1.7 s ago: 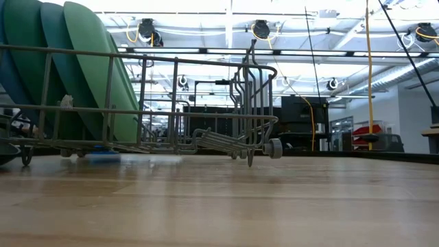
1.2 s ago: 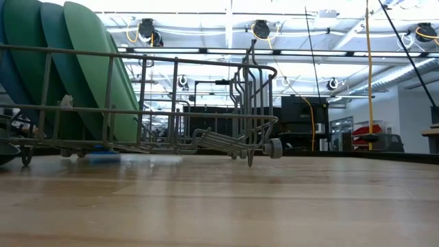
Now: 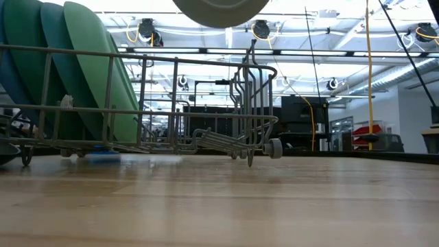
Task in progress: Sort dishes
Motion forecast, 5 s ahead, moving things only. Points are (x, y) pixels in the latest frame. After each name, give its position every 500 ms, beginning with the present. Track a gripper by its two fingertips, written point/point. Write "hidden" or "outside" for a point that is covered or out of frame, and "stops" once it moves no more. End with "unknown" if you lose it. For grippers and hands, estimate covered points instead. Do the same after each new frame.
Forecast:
white plate: (221, 1) (224, 1) (222, 1) (204, 18) (184, 39) (163, 60) (160, 63) (154, 66) (146, 71) (145, 70) (140, 67)
gray wire dish rack: (134, 104) (134, 104) (134, 104) (132, 104) (130, 105) (128, 105) (125, 105) (122, 106) stops
light green plate: (102, 73) (102, 73) (102, 73) (97, 74) (91, 74) (84, 75) stops
teal plate: (80, 73) (80, 73) (80, 73) (78, 73) (77, 74) (75, 74) (74, 75) stops
robot's left gripper: outside outside outside outside outside (169, 20)/(170, 19) (174, 22)/(175, 21) (166, 28)/(167, 27) (164, 31)/(168, 27) (164, 29)/(168, 25) (165, 26)/(169, 23)

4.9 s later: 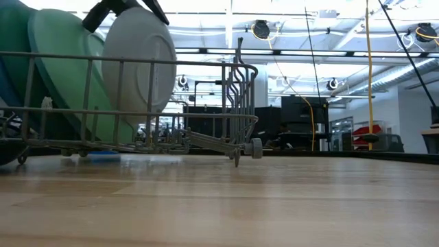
white plate: (139, 67) (145, 70) (151, 74) (155, 79) (153, 83) (154, 89) (155, 91) (154, 94) stops
light green plate: (84, 77) (86, 77) (88, 77) (88, 77) (81, 76) (81, 75) (79, 75) (94, 77) stops
robot's left gripper: (165, 27)/(168, 23) (168, 34)/(171, 31) (171, 28)/(171, 27) (174, 42)/(175, 40) (170, 41)/(171, 40) (169, 44)/(172, 42) (165, 46)/(175, 38) (171, 18)/(181, 9) (186, 25)/(193, 19) (174, 54)/(174, 54) (145, 44)/(145, 44)

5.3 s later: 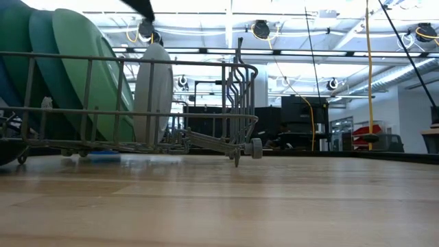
white plate: (154, 95) (154, 95) (154, 95) (139, 95) (131, 96) stops
robot's left gripper: (152, 21)/(153, 20) outside outside outside outside outside outside outside outside outside outside
robot's right gripper: outside (214, 12)/(212, 13) (186, 59)/(186, 59) (149, 59)/(149, 59) (143, 50)/(143, 50) outside (70, 35)/(70, 35) outside outside outside (75, 2)/outside

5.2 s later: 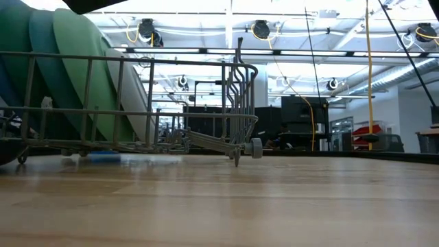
black plate: (3, 151) (3, 150) (2, 145) (5, 101) (42, 23) (137, 2) (155, 14) (173, 31) (192, 48) (176, 64) (179, 68)
robot's left gripper: outside outside outside outside outside outside outside outside outside (184, 21)/(184, 21) (187, 23)/(188, 22)
robot's right gripper: (75, 2)/outside (76, 2)/outside (78, 5)/outside (88, 16)/(79, 7) outside outside outside outside outside outside outside

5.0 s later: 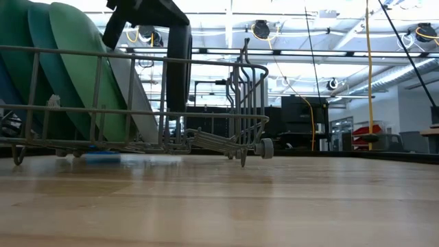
black plate: (179, 68) (177, 71) (175, 71) (173, 71) (169, 74) (171, 72) (175, 69) (177, 74) (179, 71) (182, 72) (178, 78)
robot's left gripper: (187, 23)/(188, 22) (185, 27)/(187, 23) (183, 25)/(185, 22) (180, 23)/(183, 19) (176, 29)/(188, 12) (181, 24)/(185, 17) (184, 20)/(184, 20) (187, 41)/(187, 40) (191, 34)/(192, 34) (189, 38)/(193, 30) (188, 38)/(193, 30)
robot's right gripper: outside outside outside (206, 12)/(200, 16) (209, 19)/(203, 24) (213, 18)/(206, 23) (214, 18)/(207, 24) (214, 15)/(207, 21) (214, 14)/(207, 20) (208, 17)/(201, 23) (200, 30)/(191, 32)

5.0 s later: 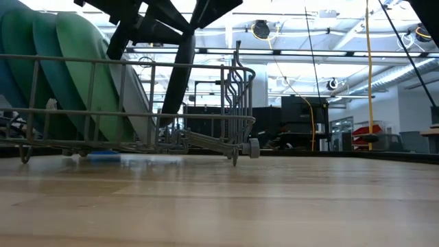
white plate: (130, 92) (130, 92) (129, 92) (129, 93) (128, 93) (128, 93) (128, 93) (126, 93) (112, 87) (96, 80) (99, 82)
black plate: (178, 78) (175, 77) (171, 73) (167, 69) (164, 67) (164, 66) (162, 66) (158, 67) (150, 67) (145, 63) (145, 67)
gray wire dish rack: (121, 108) (121, 108) (120, 106) (120, 104) (120, 103) (120, 103) (120, 103) (118, 103) (110, 96) (102, 88) (102, 90)
light green plate: (95, 78) (95, 78) (91, 76) (86, 74) (84, 73) (84, 73) (86, 72) (86, 71) (70, 65) (50, 58) (51, 60)
teal plate: (73, 78) (73, 78) (70, 76) (67, 73) (65, 72) (65, 72) (65, 72) (64, 72) (46, 66) (24, 60) (26, 62)
robot's left gripper: (188, 38)/(193, 30) (186, 33)/(191, 24) (180, 13)/(185, 4) (174, 1)/outside (169, 16)/(173, 7) (169, 17)/(174, 1) (167, 20)/outside (163, 11)/outside outside outside outside
robot's right gripper: (200, 30)/(191, 32) (194, 32)/(186, 33) (191, 39)/(183, 40) (186, 41)/(178, 42) (190, 36)/(180, 31) (180, 20)/(162, 6) (172, 28)/(148, 7) (166, 39)/(140, 16) (162, 39)/(145, 24) (165, 45)/(150, 32) (169, 49)/(154, 37)

